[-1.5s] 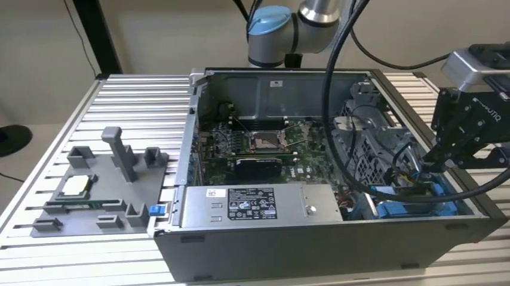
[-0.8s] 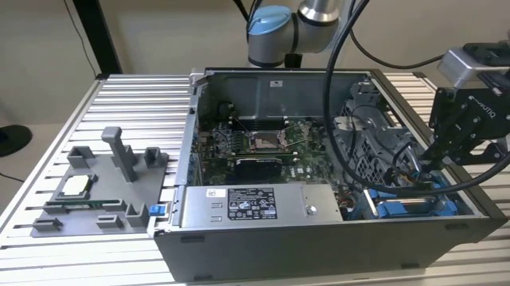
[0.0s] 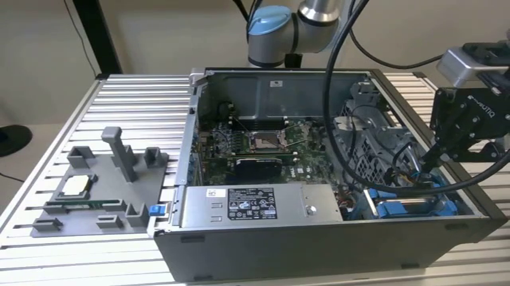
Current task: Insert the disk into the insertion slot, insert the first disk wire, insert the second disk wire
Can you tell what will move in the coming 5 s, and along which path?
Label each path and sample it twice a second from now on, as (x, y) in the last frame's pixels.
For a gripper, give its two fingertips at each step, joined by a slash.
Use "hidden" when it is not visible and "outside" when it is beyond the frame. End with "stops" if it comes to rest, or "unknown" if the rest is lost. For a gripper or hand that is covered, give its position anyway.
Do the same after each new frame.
gripper: (431, 161)/(431, 161) (421, 135)/(452, 179) (420, 136)/(451, 179) (422, 139)/(455, 182) (421, 140)/(454, 183) (421, 140)/(453, 182) (430, 164)/(430, 164) (431, 164)/(431, 164) (434, 159)/(434, 159) (431, 159)/(431, 159) (426, 161)/(426, 161)

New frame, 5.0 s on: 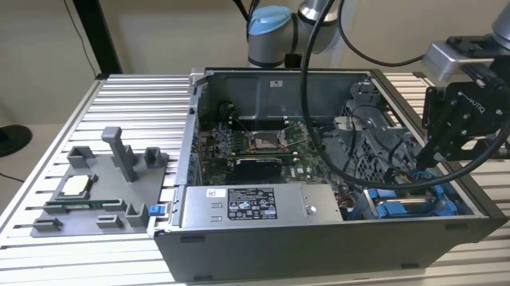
gripper: (426, 161)/(426, 161) (422, 161)/(422, 161) (422, 163)/(422, 163) (424, 168)/(424, 168) (419, 167)/(419, 167) (419, 168)/(419, 168) (420, 170)/(420, 170) (419, 171)/(419, 171) (417, 173)/(417, 173) stops

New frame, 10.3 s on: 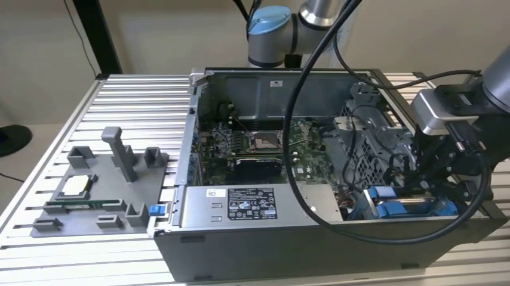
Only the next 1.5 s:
gripper: (413, 184)/(413, 184) (411, 185)/(411, 185) (409, 150)/(436, 201) (415, 140)/(445, 192)

